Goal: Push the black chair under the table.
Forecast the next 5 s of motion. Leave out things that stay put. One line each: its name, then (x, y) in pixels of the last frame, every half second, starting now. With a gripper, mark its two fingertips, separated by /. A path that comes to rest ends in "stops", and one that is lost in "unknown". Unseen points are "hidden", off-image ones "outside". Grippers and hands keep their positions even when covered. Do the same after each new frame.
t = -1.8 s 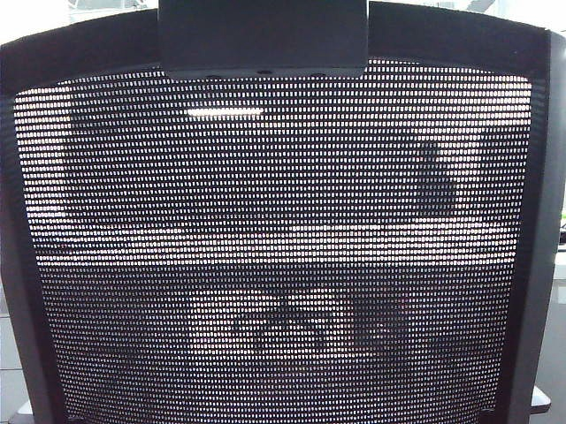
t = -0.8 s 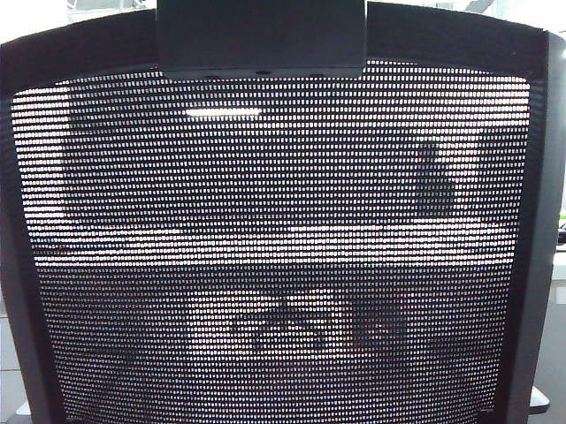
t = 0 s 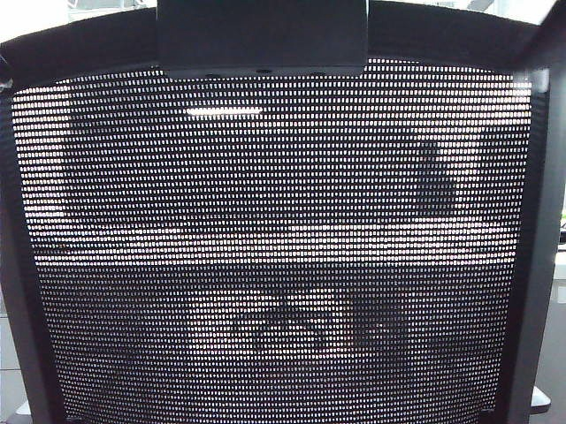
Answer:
black mesh office chair: (282, 219) (282, 219) (282, 219) (279, 220) (274, 226) (272, 230) (277, 235) (287, 238) (294, 239) (298, 241) (298, 242)
robot's left gripper: outside (1, 89)/(1, 89) (12, 91)/(12, 91) (25, 105)/(25, 105) (36, 112)/(36, 112) (67, 125)/(67, 125) (88, 142)/(88, 142) (131, 161)/(131, 161) (152, 160)/(152, 160) (166, 159)/(166, 159) (176, 159)/(176, 159)
robot's right gripper: (508, 47)/(509, 48) (502, 94)/(503, 95) (506, 84)/(507, 85) (491, 94)/(492, 94) (471, 116)/(472, 117) (458, 131)/(459, 131) (444, 148)/(445, 148) (413, 152)/(414, 152) (408, 155)/(409, 155) (401, 159)/(401, 159) (393, 163)/(393, 163)

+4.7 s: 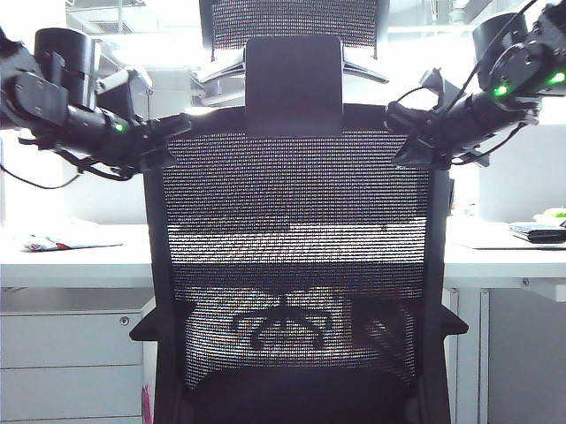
robot's left gripper: (168, 159)/(168, 159) (175, 159)/(175, 159) (192, 146)/(192, 146) (152, 82)/(152, 82) outside outside outside outside outside outside outside
robot's right gripper: (397, 160)/(398, 160) (393, 163)/(393, 164) (382, 150)/(383, 150) (417, 79)/(418, 80) outside outside outside outside outside outside outside

